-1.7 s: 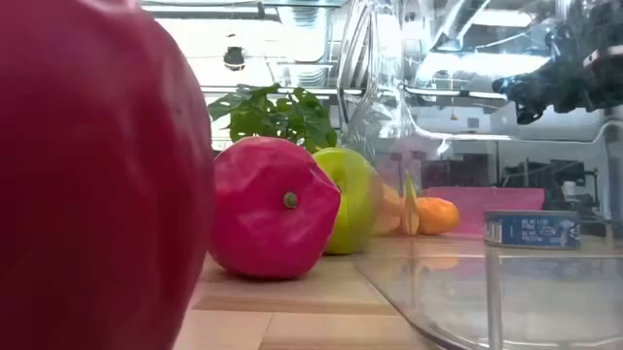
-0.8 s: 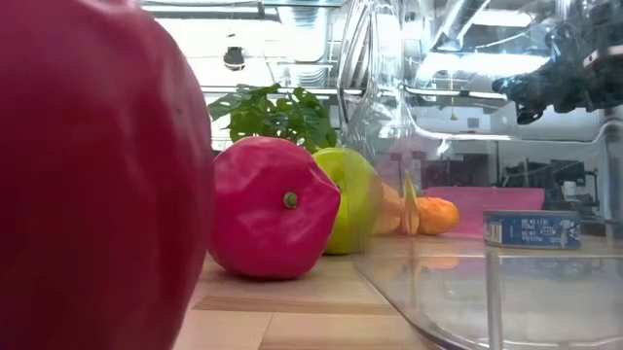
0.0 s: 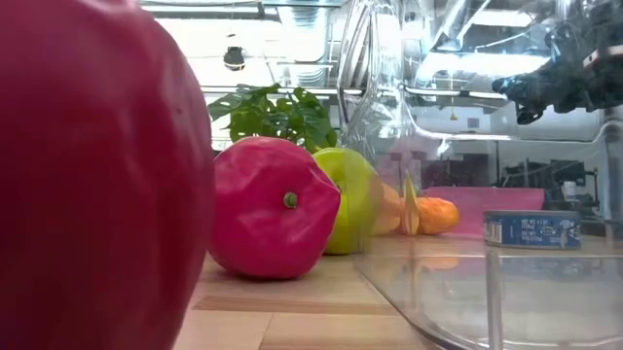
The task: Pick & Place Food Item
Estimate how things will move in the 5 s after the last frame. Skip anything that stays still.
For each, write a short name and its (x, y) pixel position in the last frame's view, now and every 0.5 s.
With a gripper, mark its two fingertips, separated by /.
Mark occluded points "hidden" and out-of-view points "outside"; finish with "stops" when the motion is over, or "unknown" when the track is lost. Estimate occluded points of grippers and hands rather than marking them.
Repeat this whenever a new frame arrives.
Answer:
robot's left gripper: (163, 99)/(156, 95) (163, 99)/(156, 95) (163, 99)/(156, 95) (163, 99)/(156, 95) (163, 98)/(156, 94) (164, 95)/(157, 90) (168, 78)/(161, 72) (168, 76)/(162, 71) (169, 73)/(162, 67) (169, 68)/(163, 61) (170, 54)/(164, 47)
robot's right gripper: (493, 89)/(493, 89) (493, 89)/(493, 89) (493, 89)/(493, 89) (493, 89)/(493, 89) (489, 91)/(489, 91) (489, 88)/(489, 88) (490, 88)/(490, 88) (483, 84)/(483, 84) (491, 74)/(491, 74) (493, 73)/(493, 73) (490, 59)/(490, 59)

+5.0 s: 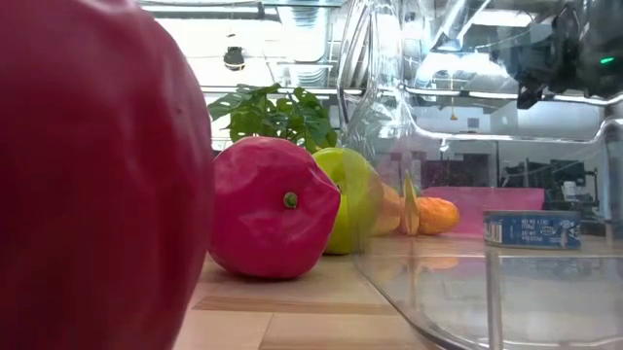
robot's left gripper: (170, 54)/(164, 47) (171, 41)/(164, 33) (170, 34)/(164, 27) stops
robot's right gripper: (490, 59)/(490, 59) (489, 59)/(489, 59) (489, 57)/(489, 57) (489, 57)/(489, 57) (489, 58)/(489, 58) (488, 59)/(488, 59) (482, 70)/(482, 70) (482, 71)/(482, 71) (464, 73)/(464, 73) (436, 100)/(436, 100) (419, 126)/(419, 126)

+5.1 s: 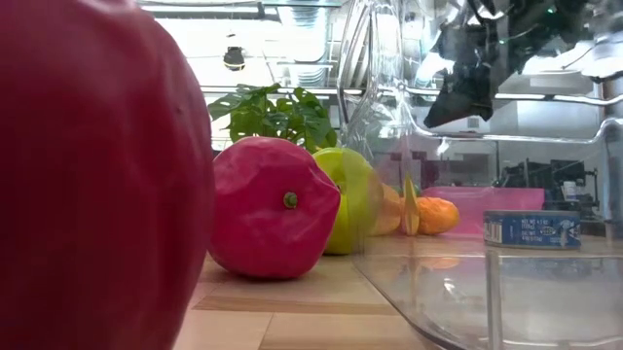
robot's right gripper: (416, 128)/(416, 128) (414, 150)/(415, 150) (410, 156)/(422, 164) (405, 153)/(423, 165) (405, 153)/(423, 165) (407, 154)/(425, 166) (405, 171)/(426, 180) (412, 209)/(432, 210) stops

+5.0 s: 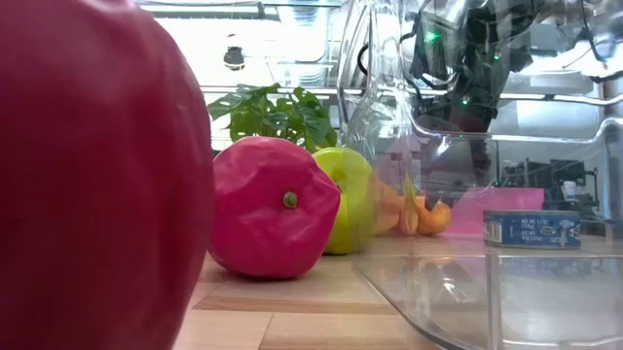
robot's right gripper: (414, 210)/(433, 213) (414, 210)/(433, 213) (414, 210)/(433, 214) (414, 210)/(433, 214) (417, 210)/(436, 217) (416, 210)/(439, 218) (411, 208)/(444, 220) (412, 208)/(446, 221) (412, 208)/(446, 221) (412, 208)/(445, 221) (405, 204)/(439, 219)

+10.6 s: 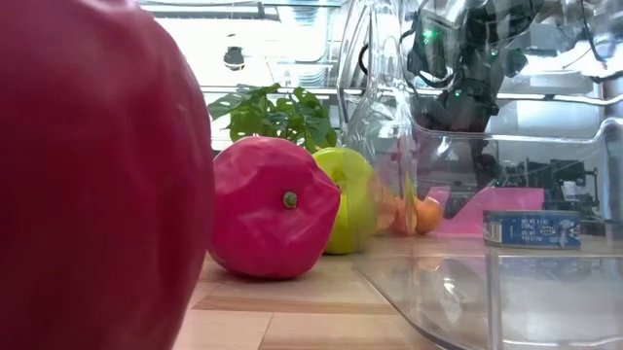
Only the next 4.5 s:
orange toy food: (418, 215) (417, 215) (405, 215) (406, 215) (401, 215) (399, 209) (401, 177) (404, 146) (425, 114) (448, 122)
robot's right gripper: (405, 201)/(437, 220) (401, 201)/(434, 219) (389, 196)/(424, 215) (369, 183)/(405, 201) (361, 213)/(399, 226) (355, 213)/(387, 222) (364, 201)/(390, 209) (369, 139)/(390, 152) (388, 111)/(406, 121) (425, 125)/(443, 128)

